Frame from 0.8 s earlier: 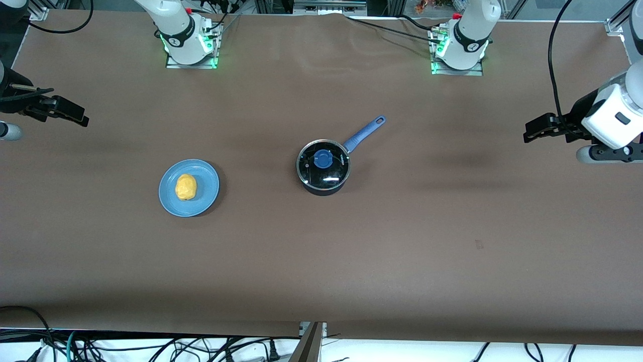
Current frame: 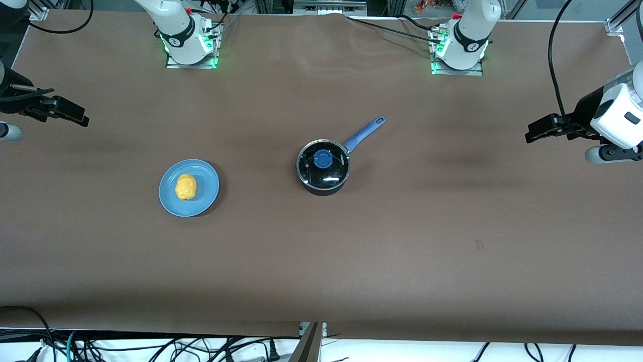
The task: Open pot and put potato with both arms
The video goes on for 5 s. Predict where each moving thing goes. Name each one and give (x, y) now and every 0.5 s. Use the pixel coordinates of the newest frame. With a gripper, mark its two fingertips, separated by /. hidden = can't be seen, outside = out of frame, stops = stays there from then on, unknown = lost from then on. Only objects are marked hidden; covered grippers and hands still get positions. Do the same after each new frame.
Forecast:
glass lid with blue knob: (323, 164) (323, 164) (323, 164) (323, 164) (323, 164) (323, 164) (323, 164) (323, 166) (374, 188) (455, 208) (517, 212)
robot's left gripper: (527, 139)/(565, 135) (477, 139)/(513, 135) (370, 159)/(402, 154) (325, 162)/(354, 160) (309, 156)/(337, 155) (311, 159)/(336, 158) (314, 161)/(332, 161) (314, 163)/(332, 163) (351, 177)/(371, 179) (463, 206)/(483, 214) (520, 207)/(536, 217)
robot's right gripper: (48, 119)/(86, 123) (48, 119)/(86, 123) (48, 119)/(86, 123) (48, 119)/(86, 123) (48, 119)/(86, 123) (49, 118)/(86, 123) (49, 118)/(86, 123) (51, 115)/(89, 120) (69, 126)/(105, 129) (139, 172)/(169, 174) (161, 182)/(188, 183)

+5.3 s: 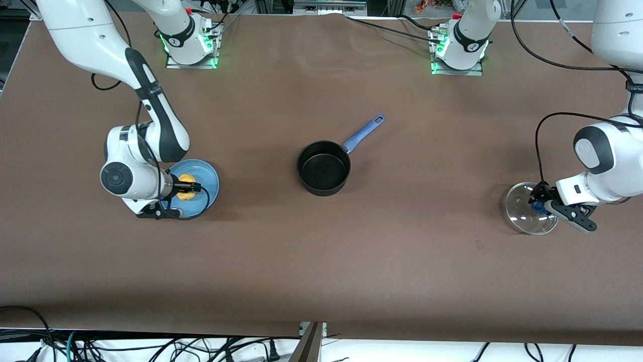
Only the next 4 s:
yellow potato: (186, 187) (185, 183) (246, 167) (289, 163) (314, 165) (326, 168) stops
robot's left gripper: (532, 202)/(548, 212) (529, 197)/(553, 211) (530, 174)/(562, 183) (539, 138)/(577, 139) (537, 117)/(578, 118) (538, 122)/(579, 121) stops
robot's right gripper: (172, 189)/(195, 189) (175, 186)/(193, 186) (234, 167)/(251, 175) (303, 165)/(317, 175) (315, 166)/(328, 176) (314, 165)/(335, 179) (298, 167)/(322, 181) (199, 164)/(231, 176) (102, 156)/(138, 163)

